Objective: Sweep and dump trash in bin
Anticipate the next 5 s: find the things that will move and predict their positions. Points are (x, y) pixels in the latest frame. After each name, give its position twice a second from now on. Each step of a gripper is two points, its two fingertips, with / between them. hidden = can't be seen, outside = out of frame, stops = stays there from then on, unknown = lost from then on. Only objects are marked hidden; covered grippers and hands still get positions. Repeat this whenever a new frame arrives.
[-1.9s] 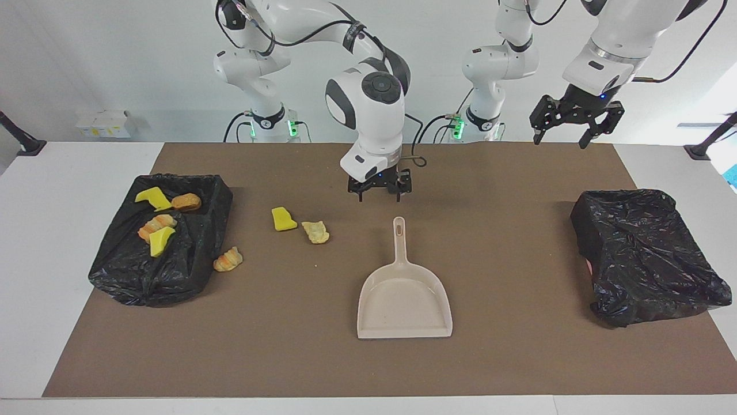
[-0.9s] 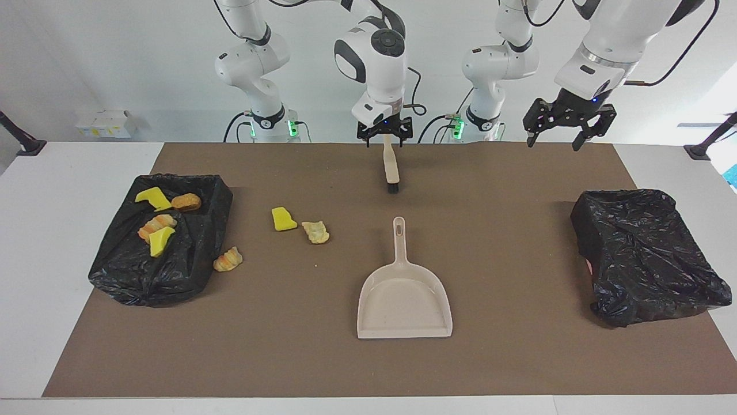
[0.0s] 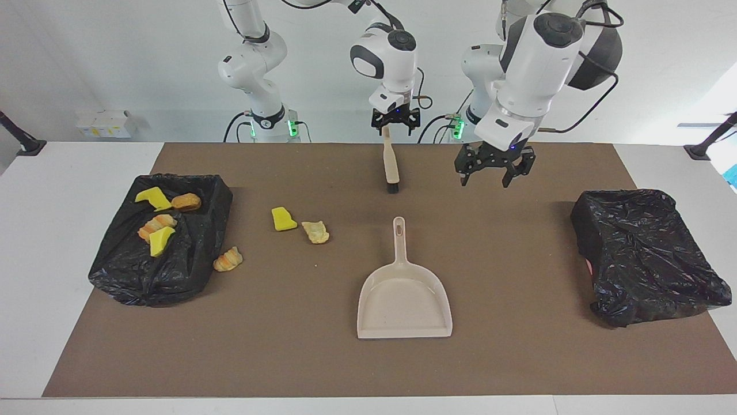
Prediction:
beige hand brush: (391, 164) (391, 164) (389, 164) (379, 169) (348, 174) (298, 199) (250, 223) (240, 232) (264, 235) (280, 229) (258, 227)
beige dustpan: (404, 294) (404, 294) (404, 294) (404, 294) (404, 294) (400, 292) (395, 284) (393, 263) (394, 246) (395, 234) (393, 230)
golden croissant piece: (228, 259) (228, 259) (228, 259) (228, 259) (228, 259) (228, 259) (229, 259) (234, 257) (244, 250) (263, 242) (262, 242)
robot's left gripper: (466, 183)/(505, 184) (420, 212)/(456, 213) (401, 229)/(435, 230) (386, 242)/(418, 241) (392, 244)/(412, 243) (395, 243)/(405, 243) (417, 233)/(428, 237) (431, 218)/(440, 225) (440, 212)/(446, 220) stops
robot's right gripper: (382, 134)/(409, 134) (378, 135)/(402, 136) (386, 138)/(393, 139) (380, 145)/(387, 146) (356, 145)/(363, 146) (308, 170)/(315, 173) (251, 191)/(260, 194) (232, 201)/(241, 204) (256, 205)/(265, 206) (279, 194)/(288, 195) (258, 191)/(267, 193)

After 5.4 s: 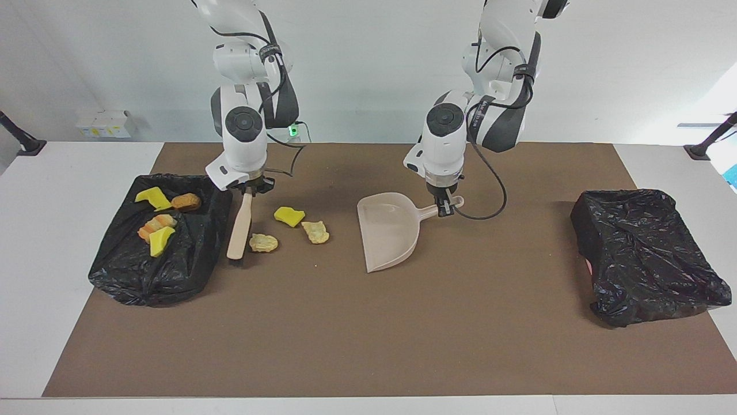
beige hand brush: (241, 225) (260, 219) (283, 219) (322, 218) (365, 216) (361, 214) (332, 209) (323, 198) (314, 174) (332, 168) (370, 173)
beige dustpan: (391, 228) (388, 227) (387, 227) (387, 227) (387, 227) (389, 229) (391, 229) (401, 230) (418, 232) (446, 233) (505, 228)
yellow sponge piece: (289, 216) (294, 214) (304, 210) (340, 204) (378, 194) (380, 198) (370, 206) (382, 209) (398, 210) (423, 209) (477, 204)
pale bread piece: (316, 232) (318, 231) (325, 230) (347, 225) (384, 217) (393, 217) (395, 218) (406, 219) (423, 221) (449, 220) (505, 215)
golden croissant piece: (263, 242) (278, 240) (302, 238) (341, 240) (382, 240) (392, 243) (393, 244) (404, 245) (421, 248) (450, 250) (511, 246)
robot's left gripper: (439, 207)/(442, 216) (435, 209)/(438, 218) (434, 210)/(437, 218) (434, 210)/(436, 219) (434, 211)/(437, 220) (438, 214)/(440, 223) (439, 215)/(441, 224) (452, 220)/(453, 229) (469, 225)/(470, 235) (503, 223)/(506, 233) (564, 213)/(568, 223)
robot's right gripper: (245, 193)/(254, 194) (261, 183)/(269, 183) (274, 188)/(282, 187) (318, 190)/(326, 190) (364, 186)/(372, 186) (359, 183)/(367, 182) (332, 175)/(341, 175) (321, 164)/(329, 164) (308, 133)/(317, 134) (327, 137)/(336, 137) (367, 145)/(375, 145)

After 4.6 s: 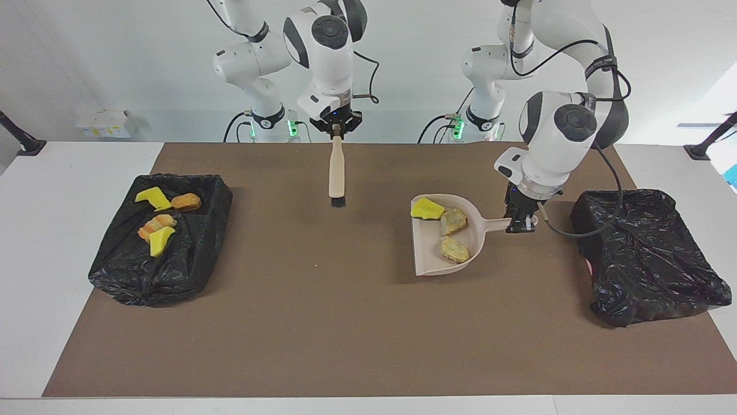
beige hand brush: (336, 168) (375, 174) (394, 181) stops
beige dustpan: (450, 233) (513, 227) (575, 226) (625, 223) (671, 225) (699, 225) (714, 222) (722, 222) (719, 221) (705, 224) (653, 237)
yellow sponge piece: (427, 209) (484, 203) (541, 203) (585, 203) (621, 210) (637, 215) (636, 221) (641, 225) (632, 222) (632, 222) hidden
pale bread piece: (454, 220) (513, 215) (571, 212) (616, 209) (656, 210) (672, 209) (664, 213) (661, 220) (659, 220) (659, 220) hidden
golden croissant piece: (455, 250) (520, 246) (587, 241) (640, 237) (684, 236) (676, 239) (633, 253) (630, 270) stops
robot's left gripper: (510, 221)/(512, 231) (574, 212)/(579, 222) (637, 202)/(645, 212) (686, 190)/(696, 199) (735, 182)/outside outside outside outside outside outside (728, 187)/outside
robot's right gripper: (333, 138)/(342, 138) (370, 147)/(378, 147) (386, 159)/(394, 159) (387, 160)/(395, 159) (379, 155)/(404, 155) (363, 148)/(393, 148) (334, 150)/(368, 146) (272, 159)/(310, 152) (208, 162)/(249, 155) (163, 159)/(206, 157) (163, 158)/(207, 157)

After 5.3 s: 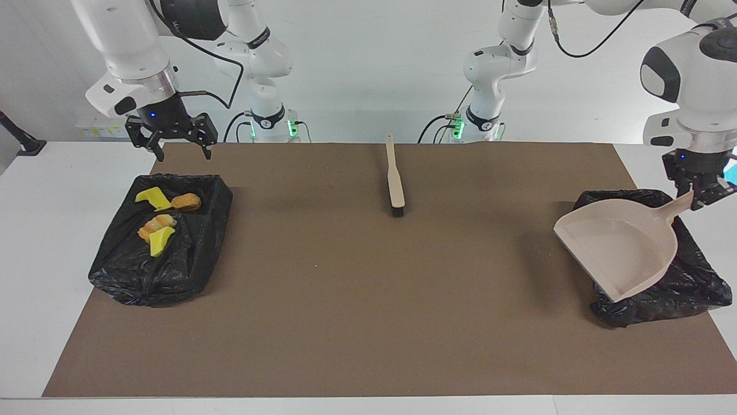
beige dustpan: (621, 243) (554, 262) (493, 277) (454, 287) (431, 291) (414, 292) stops
robot's left gripper: (687, 197)/(699, 206) (600, 213)/(611, 221) (512, 220)/(524, 224) (458, 233)/(470, 235) (422, 237)/(433, 238) (407, 242)/(417, 243) (409, 244)/(421, 245) (414, 246)/(436, 247) (450, 235)/(485, 233) (509, 205)/(547, 206) (541, 168)/(581, 171)

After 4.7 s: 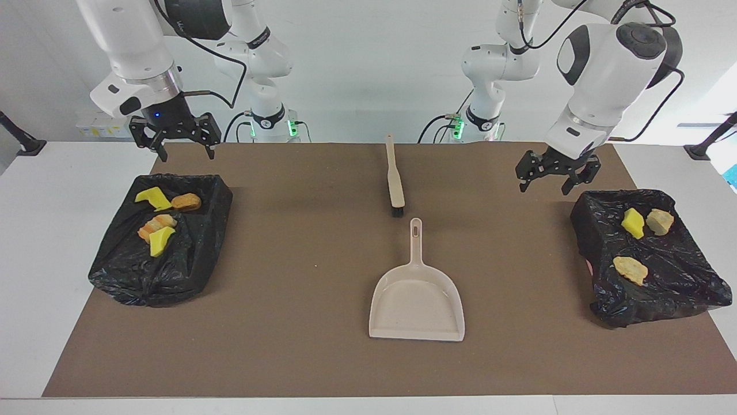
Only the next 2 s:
robot's left gripper: (526, 189)/(565, 191) (550, 152)/(590, 155) (564, 130)/(605, 134) (568, 132)/(610, 136) (572, 139)/(614, 142)

